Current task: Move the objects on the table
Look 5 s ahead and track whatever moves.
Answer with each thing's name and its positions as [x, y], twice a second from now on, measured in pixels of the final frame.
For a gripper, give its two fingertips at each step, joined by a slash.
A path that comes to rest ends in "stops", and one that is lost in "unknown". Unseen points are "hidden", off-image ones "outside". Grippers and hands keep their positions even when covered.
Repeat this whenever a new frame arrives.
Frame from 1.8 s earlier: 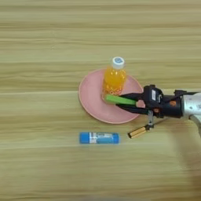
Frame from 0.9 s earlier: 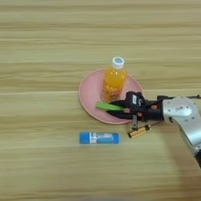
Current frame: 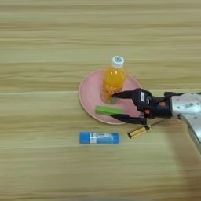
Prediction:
orange juice bottle: [114, 81] [114, 81] [114, 81] [114, 81] [114, 81] [114, 80] [116, 71] [117, 67] stops
pink plate: [112, 97] [112, 97] [112, 97] [112, 97] [112, 97] [112, 96] [112, 95] [113, 95] [113, 93] stops
black robot gripper: [112, 96]/[110, 115] [120, 74]/[114, 99] [128, 51]/[118, 82] [126, 48]/[113, 78] [117, 58]/[104, 83] [113, 62]/[101, 84] [116, 55]/[103, 73] [118, 52]/[104, 67] [119, 52]/[103, 71] [122, 48]/[103, 70] [128, 32]/[107, 50]

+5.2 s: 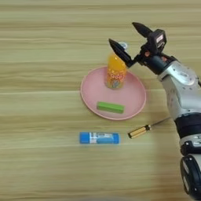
blue glue stick: [99, 138] [99, 138] [99, 138] [99, 138] [99, 138] [99, 138] [99, 138] [99, 142] [98, 137] [96, 126] [130, 90]
black robot gripper: [132, 23]/[109, 39] [132, 11]/[110, 37] [107, 55]/[100, 90] [103, 86]/[104, 123] [99, 117]/[108, 155] [100, 124]/[109, 157] [101, 131]/[110, 158] [102, 135]/[108, 152] [102, 130]/[105, 143] [101, 120]/[103, 132] [137, 87]/[134, 98]

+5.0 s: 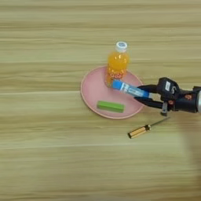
blue glue stick: [130, 90] [128, 93] [122, 94] [118, 93] stops
black robot gripper: [137, 87]/[134, 98] [135, 91]/[132, 100] [142, 84]/[137, 100] [145, 77]/[136, 102] [141, 76]/[128, 104] [148, 75]/[144, 107] [139, 117]/[149, 153] [140, 120]/[152, 155] [141, 119]/[151, 150] [141, 121]/[149, 144] [141, 123]/[146, 138]

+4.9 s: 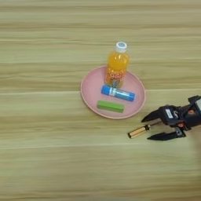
yellow and black screwdriver: [149, 128] [149, 130] [146, 129] [132, 116] [117, 103] [109, 96] [109, 95] [109, 97] stops
black robot gripper: [141, 122]/[147, 139] [142, 127]/[144, 135] [139, 125]/[141, 133] [125, 111]/[126, 118] [111, 98]/[110, 104] [104, 91]/[102, 97] [103, 88]/[100, 96] [103, 85]/[99, 100] [104, 89]/[101, 111] [105, 93]/[103, 123] [107, 101]/[106, 136]

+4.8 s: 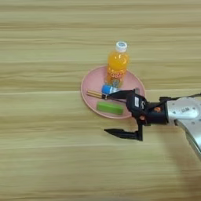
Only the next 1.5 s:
black robot gripper: [106, 96]/[104, 130] [109, 110]/[110, 145] [109, 114]/[111, 149] [109, 115]/[112, 150]

